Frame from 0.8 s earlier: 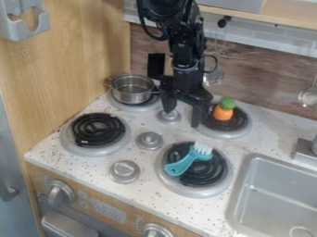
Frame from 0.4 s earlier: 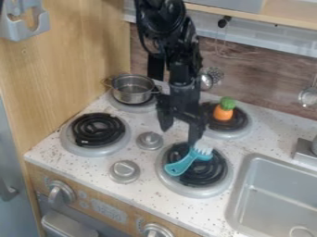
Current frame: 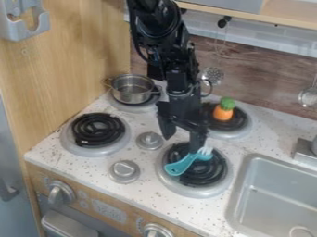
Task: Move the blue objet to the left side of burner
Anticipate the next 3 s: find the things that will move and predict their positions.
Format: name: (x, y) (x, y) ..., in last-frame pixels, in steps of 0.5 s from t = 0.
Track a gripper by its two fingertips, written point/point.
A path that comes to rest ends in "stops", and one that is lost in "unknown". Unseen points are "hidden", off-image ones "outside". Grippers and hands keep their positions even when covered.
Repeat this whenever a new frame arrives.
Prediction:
blue brush with white bristles: (189, 159) (179, 158) (176, 157) (169, 152) (149, 144) (127, 136) (105, 128)
black robot gripper: (167, 139)/(194, 153) (170, 153)/(197, 166) (173, 156)/(196, 167) (166, 147)/(188, 158) (144, 140)/(168, 149) (120, 134)/(145, 142) (97, 129)/(122, 135)

